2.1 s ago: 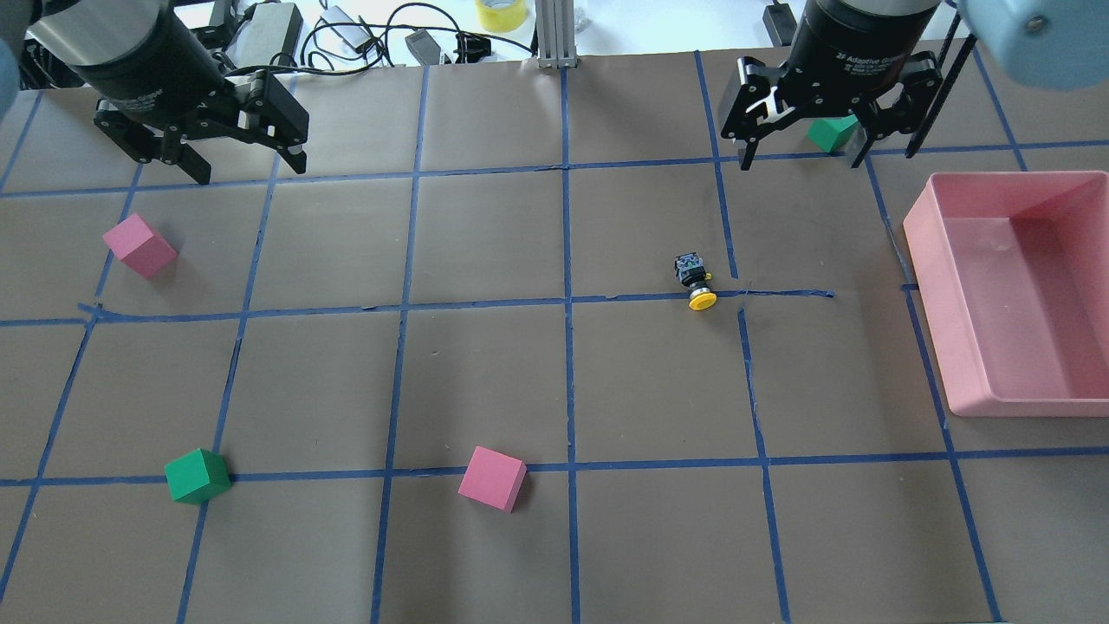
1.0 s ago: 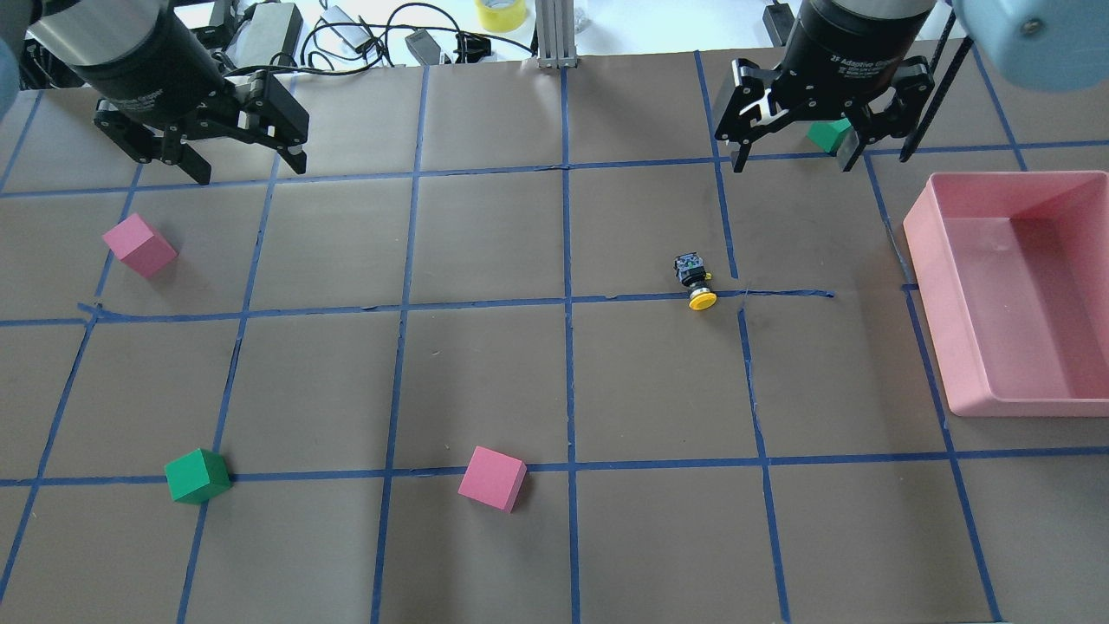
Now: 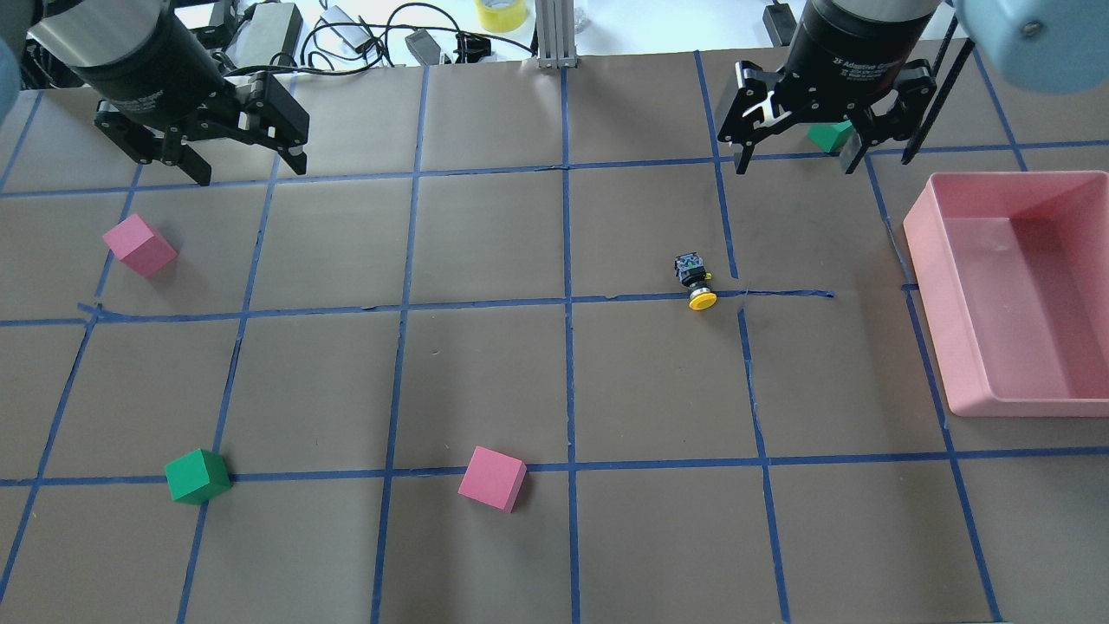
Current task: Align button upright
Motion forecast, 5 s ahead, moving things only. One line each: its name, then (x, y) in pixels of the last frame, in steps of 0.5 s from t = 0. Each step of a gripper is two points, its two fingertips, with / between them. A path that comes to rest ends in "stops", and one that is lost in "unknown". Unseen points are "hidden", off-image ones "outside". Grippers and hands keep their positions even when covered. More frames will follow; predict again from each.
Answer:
black push button with yellow cap: (695, 281) (695, 281) (695, 281) (695, 281) (695, 281) (695, 281) (695, 281) (695, 281) (694, 281) (707, 257) (814, 217)
robot's right gripper: (743, 167)/(841, 167) (742, 171)/(839, 172) (702, 178)/(784, 179) (673, 214)/(739, 212) (659, 246)/(718, 238) (658, 263)/(714, 255) (659, 267)/(707, 260) (662, 275)/(708, 267) (673, 276)/(700, 271) (686, 251)/(712, 247) (789, 186)/(818, 185)

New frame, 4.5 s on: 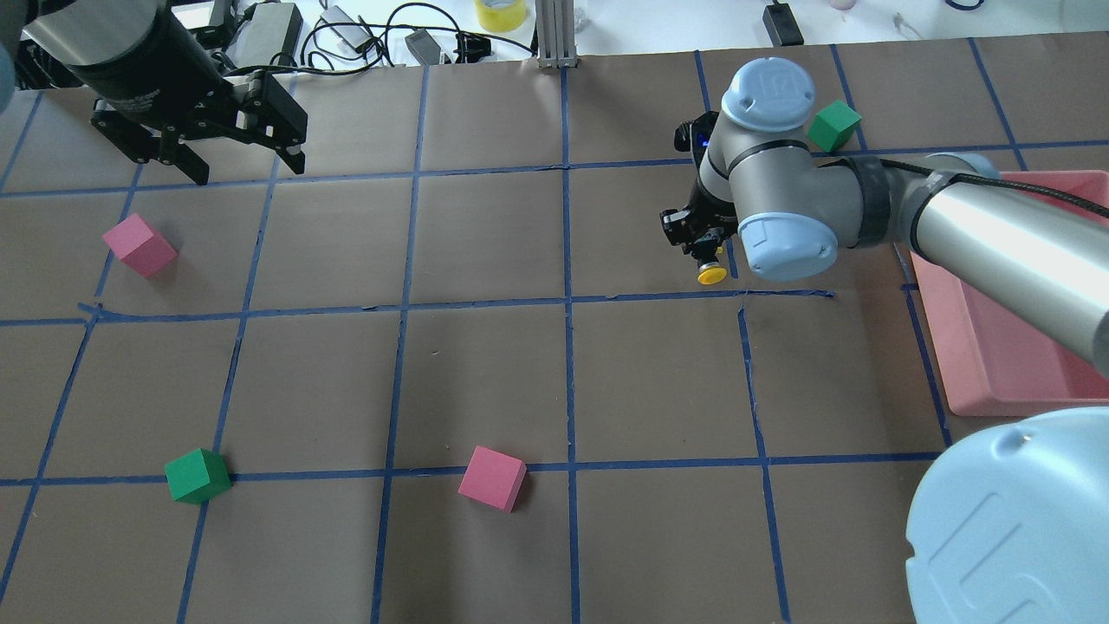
black push button with yellow cap: (707, 257) (817, 216) (926, 180) (1016, 192) (1032, 215) (1038, 263) (1033, 282) (1024, 287) (1015, 291) stops
robot's right gripper: (688, 249)/(713, 245) (792, 185)/(822, 184) (904, 168)/(936, 168) (982, 180)/(1014, 177) (1004, 198)/(1036, 196) (1011, 250)/(1040, 249) (1007, 269)/(1036, 267) (996, 284)/(1024, 283) (997, 283)/(1024, 282) (1004, 265)/(1052, 262) (976, 195)/(1049, 184)

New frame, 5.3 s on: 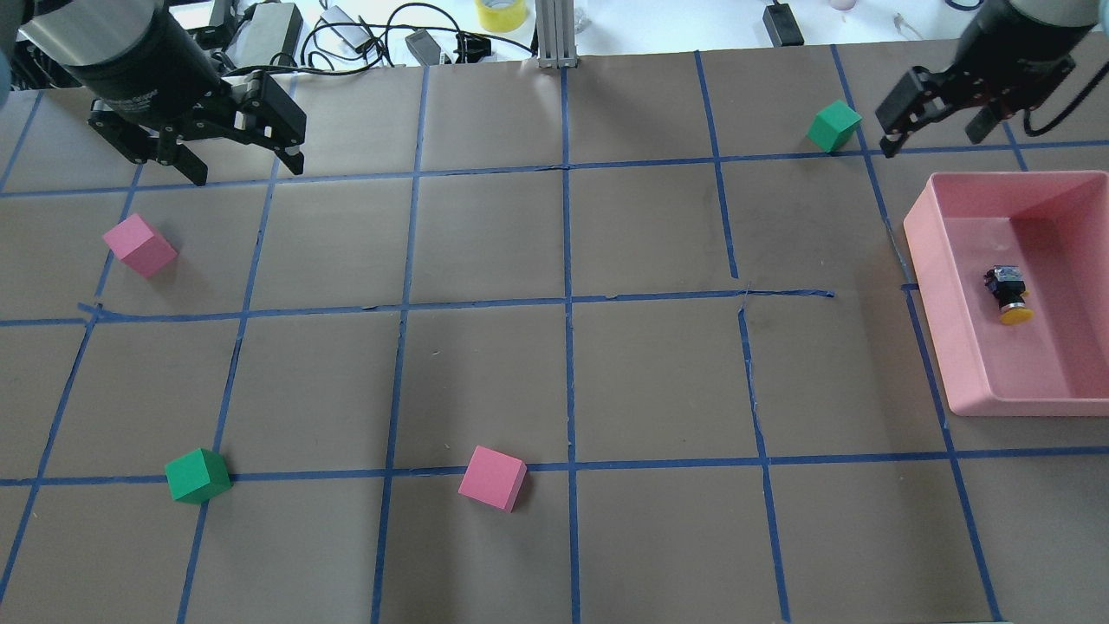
robot's left gripper: (209, 178)/(297, 167) (209, 178)/(297, 167) (208, 178)/(297, 167) (208, 177)/(297, 167) (207, 177)/(296, 166) (207, 176)/(296, 165) (207, 176)/(296, 165) (207, 176)/(296, 165) (206, 176)/(295, 166) (206, 179)/(295, 170) (181, 187)/(274, 181)
robot's right gripper: (889, 152)/(969, 139) (754, 152)/(844, 141) (745, 160)/(837, 150) stops

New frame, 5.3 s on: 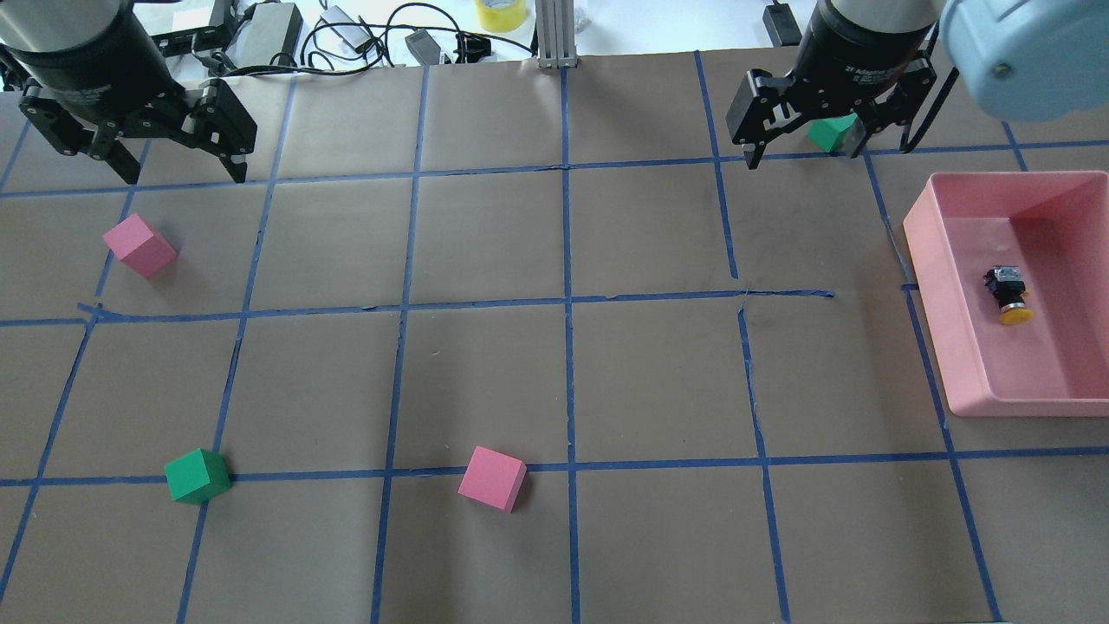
robot's left gripper: (142, 177)/(241, 175) (163, 161)/(261, 154) (176, 169)/(273, 160) (167, 173)/(262, 163) (145, 172)/(242, 161) (134, 205)/(234, 195) (95, 213)/(202, 205) (69, 211)/(181, 206) (72, 206)/(183, 201) (83, 208)/(191, 202) (103, 202)/(210, 197)
robot's right gripper: (753, 161)/(845, 152) (754, 162)/(846, 153) (755, 161)/(847, 151) (755, 159)/(847, 149) (754, 160)/(846, 149) (754, 160)/(845, 150) (754, 161)/(845, 150) (753, 160)/(845, 150) (756, 160)/(847, 150) (834, 143)/(926, 140) (960, 158)/(1042, 155)

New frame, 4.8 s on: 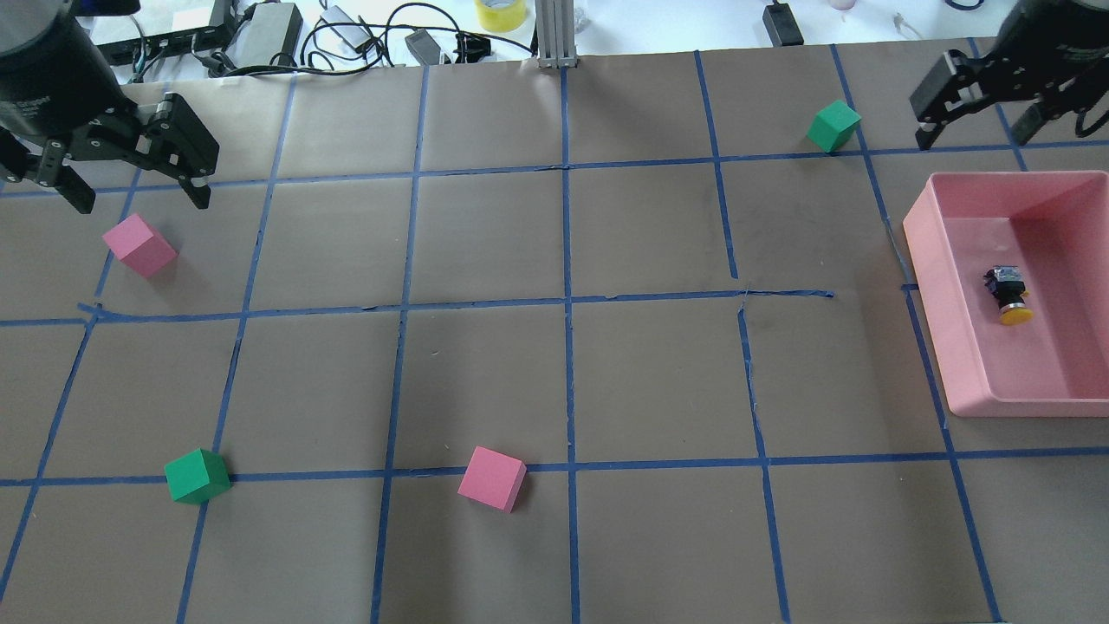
robot's left gripper: (95, 206)/(203, 201) (107, 201)/(214, 196) (110, 200)/(216, 193) (118, 205)/(222, 199) (125, 206)/(228, 198) (139, 202)/(239, 194) (213, 171)/(303, 163) (256, 169)/(342, 162) stops
robot's right gripper: (925, 144)/(1014, 140) (981, 184)/(1058, 181) (981, 237)/(1053, 236) (977, 252)/(1046, 252) (973, 255)/(1041, 255) (971, 256)/(1038, 256) (969, 258)/(1035, 258) (967, 262)/(1032, 263) (968, 265)/(1033, 267) (969, 272)/(1034, 273) (966, 285)/(1030, 287)

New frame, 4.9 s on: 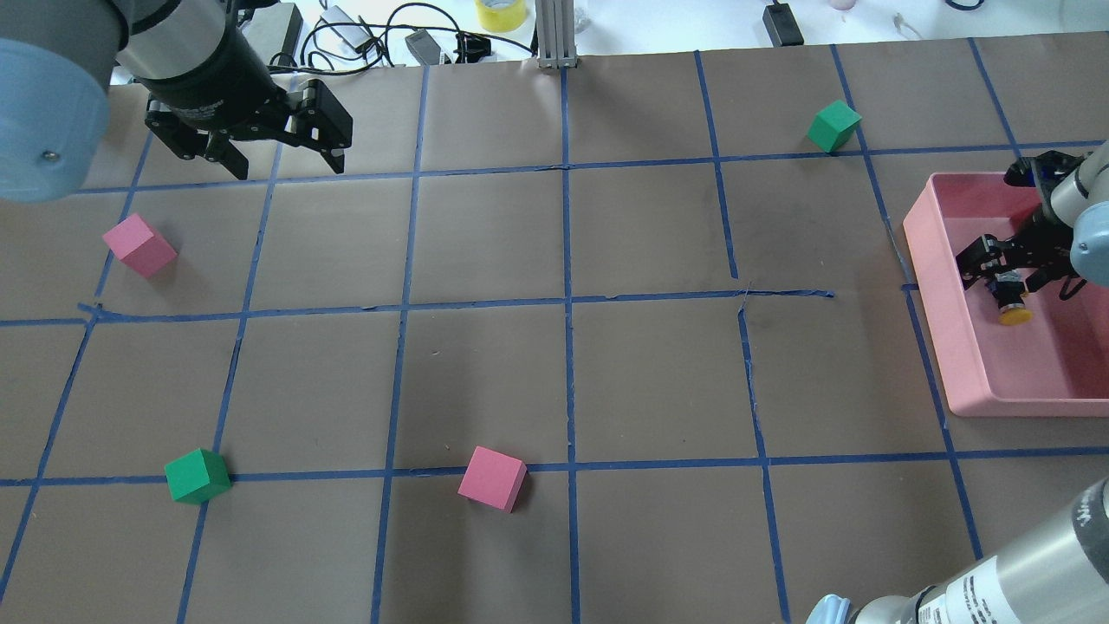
black push button with yellow cap: (1009, 295) (1009, 295) (1009, 295) (1009, 295) (1009, 295) (1009, 295) (1013, 294) (1026, 283) (1036, 270) (1000, 203) (970, 147)
robot's right gripper: (965, 283)/(1030, 286) (970, 291)/(1034, 295) (974, 300)/(1038, 304) (977, 309)/(1042, 314) (978, 307)/(1042, 311) (978, 295)/(1041, 299) (975, 298)/(1031, 302) (990, 297)/(1020, 299) (1012, 276)/(1044, 277) (1021, 201)/(1056, 198) (908, 157)/(943, 151)

